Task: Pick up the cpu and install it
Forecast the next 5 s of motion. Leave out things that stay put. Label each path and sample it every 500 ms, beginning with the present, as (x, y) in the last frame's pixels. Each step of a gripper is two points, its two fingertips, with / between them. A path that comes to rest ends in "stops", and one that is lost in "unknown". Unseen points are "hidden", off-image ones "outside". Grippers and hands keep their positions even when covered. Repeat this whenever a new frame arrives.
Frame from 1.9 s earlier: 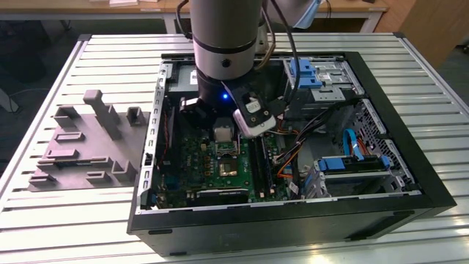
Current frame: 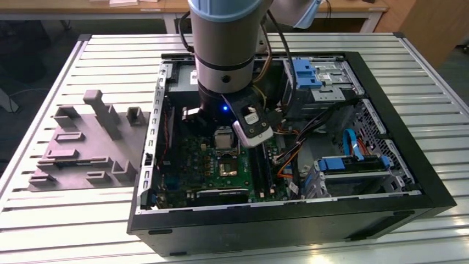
silver square CPU: (224, 142) (224, 142) (224, 143) (224, 145) (224, 148) (224, 150) (224, 151) stops
gripper: (236, 146)/(217, 147) (236, 146)/(217, 147) (236, 146)/(217, 147) (236, 149)/(217, 150) (236, 151)/(217, 152) (236, 153)/(218, 154) (237, 155)/(219, 156) stops

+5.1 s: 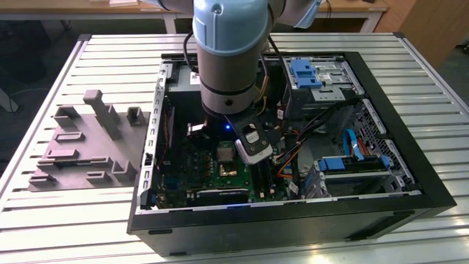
silver square CPU: (225, 155) (225, 156) (225, 157) (227, 159) (227, 162) (227, 163) stops
gripper: (238, 158)/(219, 159) (238, 159)/(220, 160) (238, 160)/(220, 161) (239, 163)/(221, 164) (239, 165)/(222, 166) (240, 167)/(222, 168) (240, 168)/(222, 169) stops

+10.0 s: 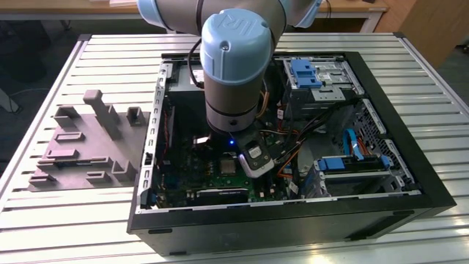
gripper: (241, 165)/(222, 166) (240, 167)/(223, 168) (240, 167)/(223, 168) (241, 167)/(222, 168) (242, 166)/(221, 167) (242, 164)/(221, 166) (238, 164)/(224, 165) (234, 164)/(228, 164) stops

